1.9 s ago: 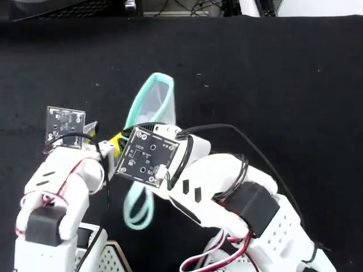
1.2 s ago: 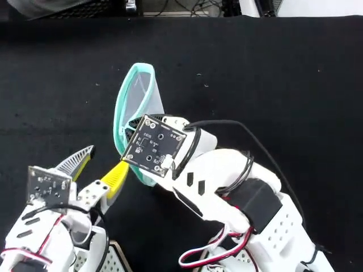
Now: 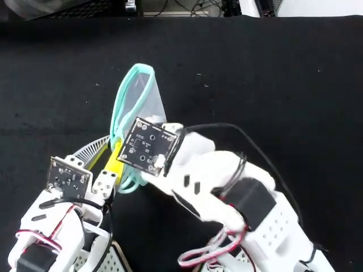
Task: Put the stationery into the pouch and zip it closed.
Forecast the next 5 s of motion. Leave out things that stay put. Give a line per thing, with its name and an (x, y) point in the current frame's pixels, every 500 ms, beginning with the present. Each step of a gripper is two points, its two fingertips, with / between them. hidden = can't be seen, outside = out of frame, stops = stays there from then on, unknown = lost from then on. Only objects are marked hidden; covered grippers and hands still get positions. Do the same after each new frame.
translucent mint zipper pouch: (140, 124) (142, 126) (144, 126) (144, 126) (143, 126) (143, 126) (144, 126) (144, 126) (145, 126) (149, 123) (154, 119)
left gripper: (112, 136)/(120, 139) (118, 137)/(125, 140) (121, 137)/(129, 141) (121, 137)/(129, 141) (120, 139)/(128, 142) (121, 139)/(129, 143) (122, 140)/(129, 144) (122, 141)/(130, 144) (123, 141)/(131, 144) (125, 142)/(131, 145) (127, 144)/(131, 146)
right gripper: (125, 140)/(130, 130) (128, 164)/(138, 139) (123, 157)/(134, 134) (140, 139)/(154, 118) (132, 137)/(141, 122) (131, 137)/(138, 126) (135, 140)/(148, 119) (137, 141)/(147, 121) (142, 130)/(149, 115) (150, 114)/(157, 102) (158, 101)/(166, 90)

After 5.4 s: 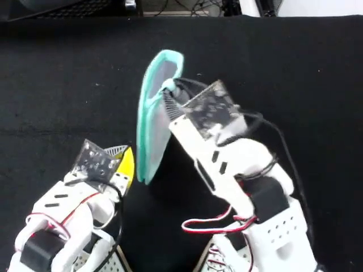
translucent mint zipper pouch: (158, 116) (158, 115) (158, 113) (159, 114) (160, 117) (161, 120) (155, 130) (150, 138) stops
left gripper: (128, 145)/(130, 146) (134, 133)/(145, 140) (140, 121)/(160, 133) (143, 116)/(166, 131) (145, 112)/(163, 124) (145, 113)/(155, 119) (135, 133)/(145, 139) (126, 147)/(136, 153) stops
right gripper: (164, 91)/(174, 80) (163, 94)/(171, 84) (161, 97)/(169, 87) (160, 99)/(168, 89) (160, 101)/(168, 91) (159, 105)/(168, 94) (167, 103)/(174, 95) (172, 140)/(184, 124) (157, 166)/(170, 149) (159, 156)/(169, 144) (177, 139)/(184, 129)

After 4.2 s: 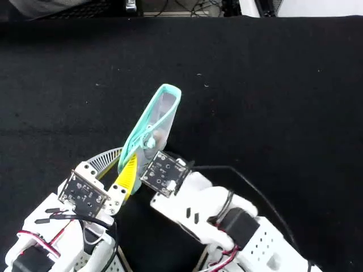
right gripper: (148, 165)/(161, 152) (166, 149)/(175, 138) (184, 132)/(190, 123) (200, 113)/(205, 105) (213, 82)/(218, 75) (225, 50)/(232, 45) (237, 33)/(244, 27) (248, 18)/(255, 13) (267, 2)/(274, 0) (283, 0)/(290, 0) (250, 17)/(263, 10)

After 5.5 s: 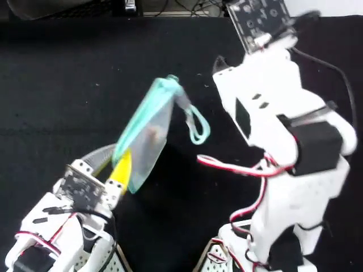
translucent mint zipper pouch: (146, 134) (138, 122) (129, 110) (128, 126) (137, 166) stops
left gripper: (119, 144)/(129, 149) (123, 123)/(133, 127) (127, 101)/(136, 104) (135, 97)/(151, 102) (107, 87)/(141, 95) (69, 145)/(95, 151) (72, 167)/(87, 169) (73, 172)/(81, 172) (89, 171)/(96, 172) (66, 172)/(73, 171) (82, 169)/(88, 170)
right gripper: (219, 56)/(250, 41) (222, 95)/(244, 84) (225, 134)/(239, 127) (227, 156)/(234, 152) (225, 155)/(232, 151) (223, 156)/(229, 152) (220, 166)/(226, 162) (225, 181)/(231, 178) (226, 184)/(232, 181) stops

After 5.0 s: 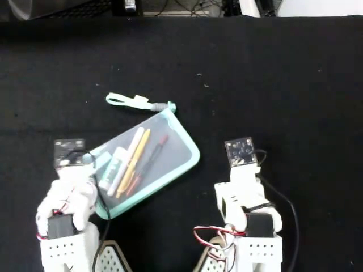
translucent mint zipper pouch: (138, 164) (138, 164) (127, 168) (117, 171) (113, 173) stops
left gripper: (82, 169)/(88, 170) (117, 162)/(123, 164) (78, 172)/(84, 171) (56, 178)/(62, 176) (52, 180)/(58, 177) stops

